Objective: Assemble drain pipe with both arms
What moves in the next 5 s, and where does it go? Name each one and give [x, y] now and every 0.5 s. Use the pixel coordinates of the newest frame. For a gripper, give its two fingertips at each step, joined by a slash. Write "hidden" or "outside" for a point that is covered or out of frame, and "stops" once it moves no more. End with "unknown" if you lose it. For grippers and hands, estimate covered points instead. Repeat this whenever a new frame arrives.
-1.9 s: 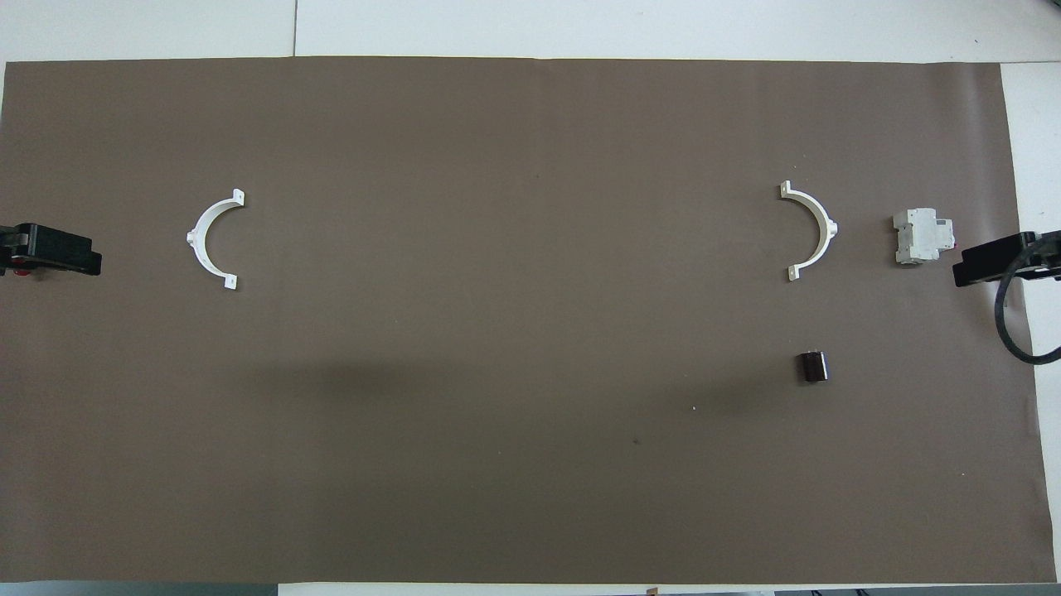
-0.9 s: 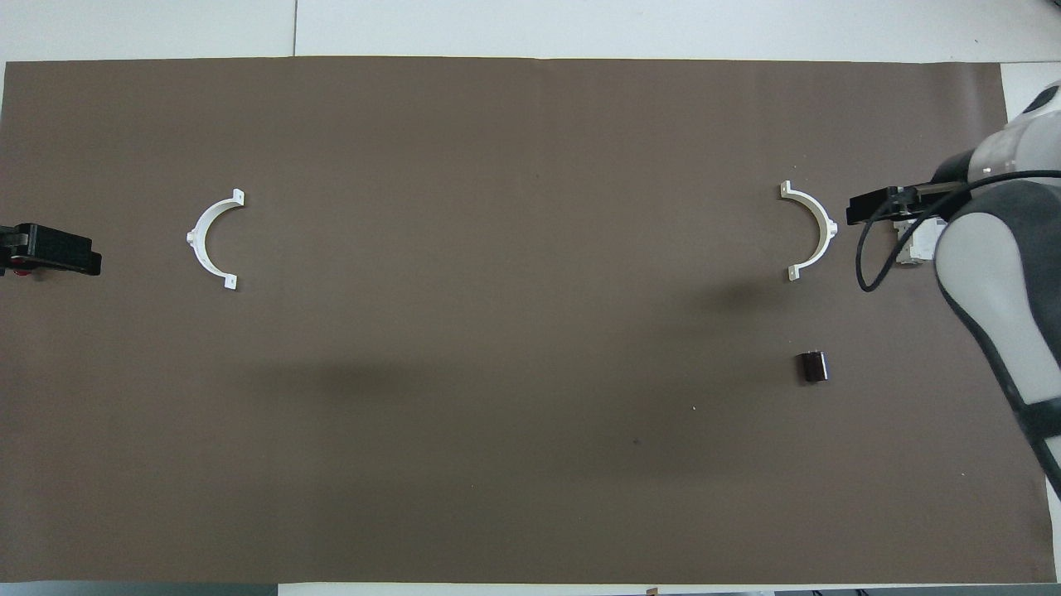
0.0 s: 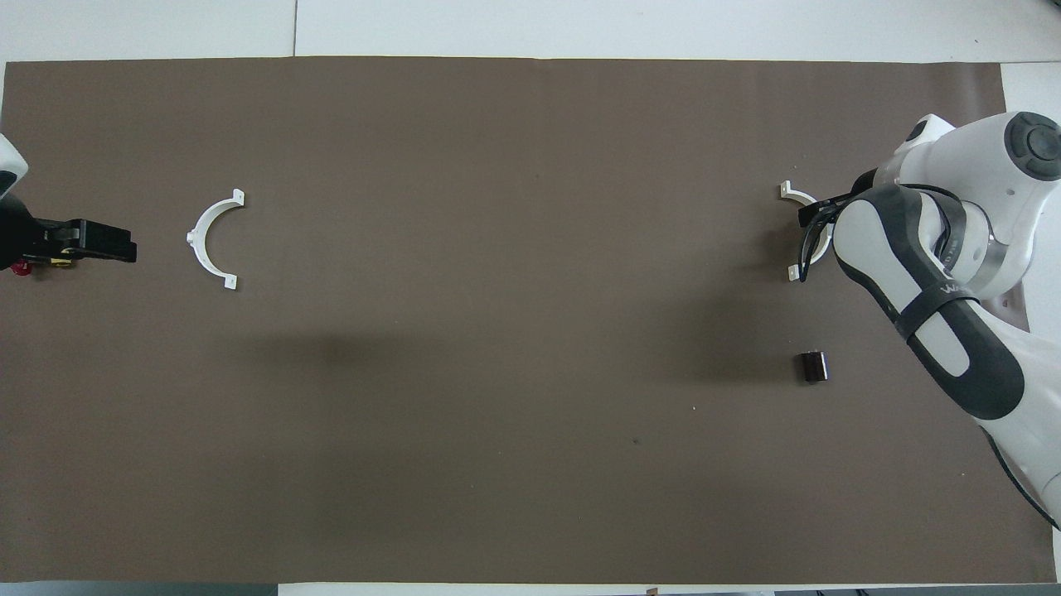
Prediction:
white half-ring pipe clamp: [215, 238] [215, 238] [215, 238] [215, 238] [213, 236] [209, 230] [238, 217] [327, 220] [418, 240] [463, 257] [485, 264]
white half-ring pipe clamp: [809, 230] [808, 230] [788, 221] [622, 232] [563, 245] [552, 263] stops
robot's left gripper: [125, 251]/[42, 252] [179, 219]/[114, 217] [196, 223]/[147, 222] [208, 232]/[169, 232] [197, 233]/[181, 232] [192, 229]/[179, 229] [232, 209]/[219, 208] [332, 214]/[319, 214] [398, 238]/[385, 239] [449, 255]/[437, 254] [471, 262]/[458, 262]
robot's right gripper: [845, 210]/[803, 218] [834, 217]/[805, 223] [810, 213]/[799, 216] [631, 211]/[619, 214] [585, 227]/[574, 231] [572, 246]/[562, 251] [573, 248]/[563, 253] [577, 247]/[565, 251] [592, 233]/[551, 248] [726, 197]/[657, 207] [912, 234]/[826, 230]

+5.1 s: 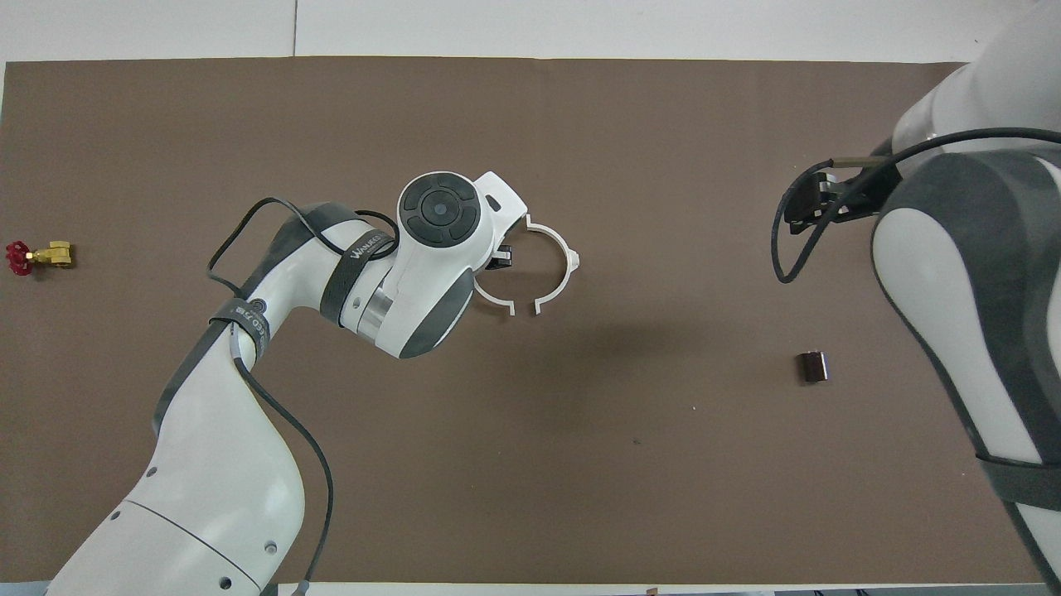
white half-ring pipe clamp: [487, 265] [501, 262] stops
robot's left gripper: [472, 262]/[460, 261] [483, 260]/[471, 260] [487, 254]/[475, 254] [488, 258]/[476, 258] [489, 259]/[477, 259] [490, 260]/[478, 260] [490, 260]/[478, 260] [506, 260]/[474, 261] [498, 237]/[440, 242] [342, 217]/[277, 232] [169, 220]/[94, 237]
robot's right gripper: [928, 239]/[841, 234] [983, 258]/[892, 254] [980, 257]/[890, 254] [980, 257]/[890, 254] [980, 254]/[890, 252] [980, 254]/[890, 251] [1001, 253]/[909, 250] [1021, 255]/[928, 249] stops

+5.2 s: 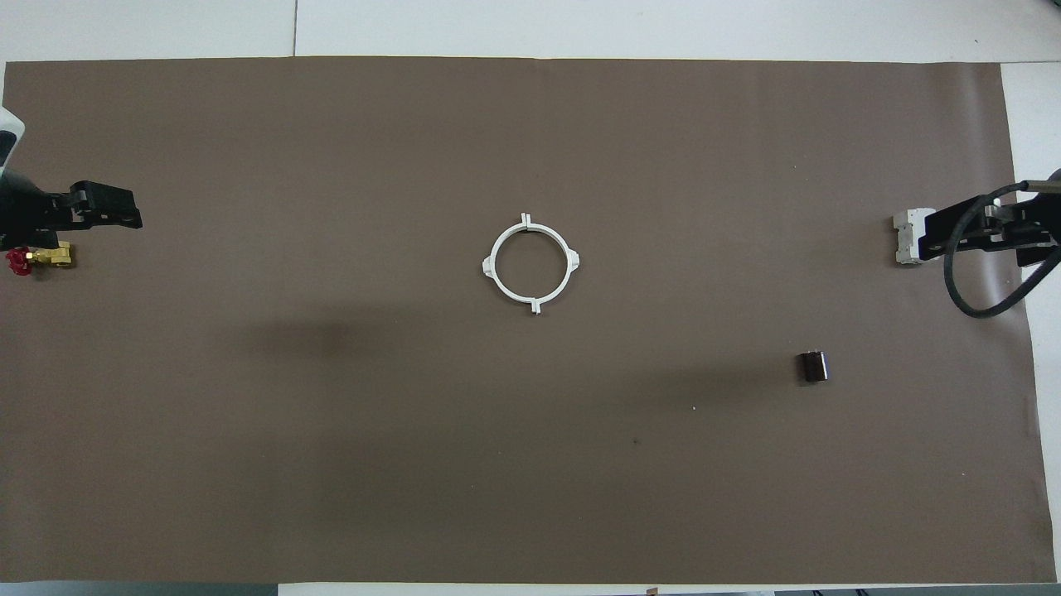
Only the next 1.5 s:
robot's left gripper: [130, 217]/[51, 237] [66, 222]/outside [65, 247]/outside [67, 256]/outside

